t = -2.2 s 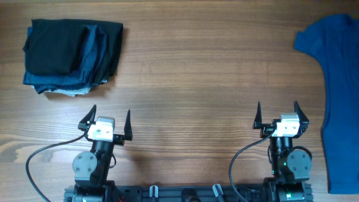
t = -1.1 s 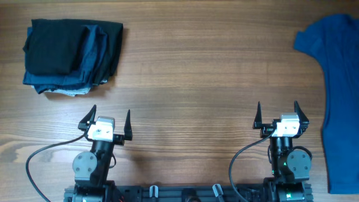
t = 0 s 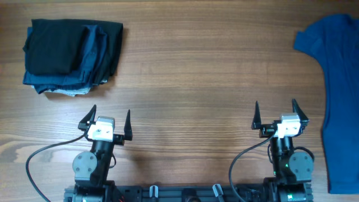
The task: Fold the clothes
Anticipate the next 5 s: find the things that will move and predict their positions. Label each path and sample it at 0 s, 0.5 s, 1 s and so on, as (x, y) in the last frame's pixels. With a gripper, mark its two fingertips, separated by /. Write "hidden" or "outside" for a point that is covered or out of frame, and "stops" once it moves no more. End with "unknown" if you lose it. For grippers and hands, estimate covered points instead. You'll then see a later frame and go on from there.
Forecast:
blue polo shirt: (343, 95) (343, 95) (343, 95) (343, 95) (343, 95) (343, 95) (343, 95) (343, 95) (342, 95) (332, 97) (305, 98)
robot's right gripper: (259, 102)/(293, 100) (295, 102)/(344, 98) (285, 31)/(329, 24) (295, 21)/(327, 21) (310, 36)/(324, 39) (308, 44)/(320, 47) (316, 46)/(316, 46) (314, 47)/(317, 48) (312, 48)/(312, 48) (275, 44)/(275, 44) (207, 56)/(207, 56)

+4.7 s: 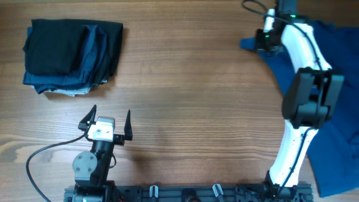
blue polo shirt: (326, 98) (291, 98) (255, 98) (220, 98) stops
robot's left gripper: (97, 106)/(128, 110) (97, 106)/(128, 110) (96, 106)/(127, 110) (97, 106)/(128, 110) (97, 106)/(128, 110) (95, 104)/(127, 108) (116, 100)/(143, 111) (126, 75)/(143, 76) (151, 73)/(151, 73) (160, 70)/(160, 70) (154, 70)/(154, 70)
robot's right gripper: (252, 48)/(252, 48) (176, 70)/(176, 70) (125, 114)/(125, 113) (143, 90)/(159, 84) (220, 59)/(247, 62) (269, 63)/(295, 73) (282, 64)/(308, 77) (283, 63)/(308, 76) (291, 73)/(291, 73) (276, 99)/(276, 99) (281, 97)/(282, 97)

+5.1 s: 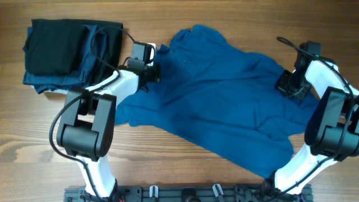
blue polo shirt: (220, 98) (222, 94) (231, 81) (226, 80) (221, 78) (216, 77) (215, 77) (215, 76) (215, 75) (223, 69) (223, 69)
robot's left gripper: (153, 70)/(153, 70) (152, 66)/(154, 66) (157, 45)/(162, 45) (167, 43)/(167, 43) (163, 53)/(163, 53) (138, 47)/(138, 47) (132, 44)/(132, 44) (134, 70)/(135, 70) (133, 72)/(134, 72) (133, 73)/(134, 73) (129, 86)/(135, 84)
robot's right gripper: (284, 92)/(284, 92) (292, 66)/(292, 67) (288, 43)/(293, 44) (295, 38)/(302, 42) (279, 87)/(282, 88) (281, 93)/(290, 99) (282, 92)/(287, 95) (291, 70)/(294, 72) (295, 63)/(296, 64) (302, 39)/(303, 39) (312, 27)/(323, 32)

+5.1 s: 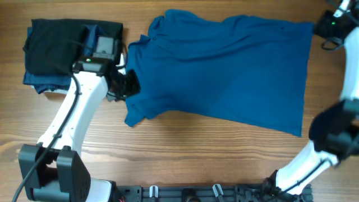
robot's left gripper: (129, 93)/(138, 90) (136, 114)/(163, 107) (140, 111)/(155, 104) (137, 114)/(149, 104) (143, 117)/(155, 111) (142, 121)/(155, 116) (140, 117)/(156, 112) (135, 120)/(158, 113) (132, 111)/(157, 103) stops
robot's right gripper: (317, 27)/(329, 33) (300, 68)/(310, 75) (286, 88)/(293, 92) (275, 85)/(282, 88) (276, 85)/(282, 88) (276, 85)/(282, 89) (276, 85)/(282, 89) (276, 85)/(283, 88) (275, 84)/(283, 89) (271, 83)/(287, 91) (270, 83)/(288, 93)

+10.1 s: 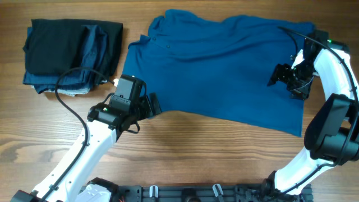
robot's right gripper: (269, 85)/(289, 96) (269, 86)/(288, 97) (271, 82)/(291, 93) (271, 79)/(295, 92) (286, 89)/(311, 105) (292, 109)/(311, 128) (287, 112)/(304, 131) (286, 113)/(303, 131) (303, 103)/(318, 121) (287, 118)/(302, 135) (287, 121)/(302, 138)

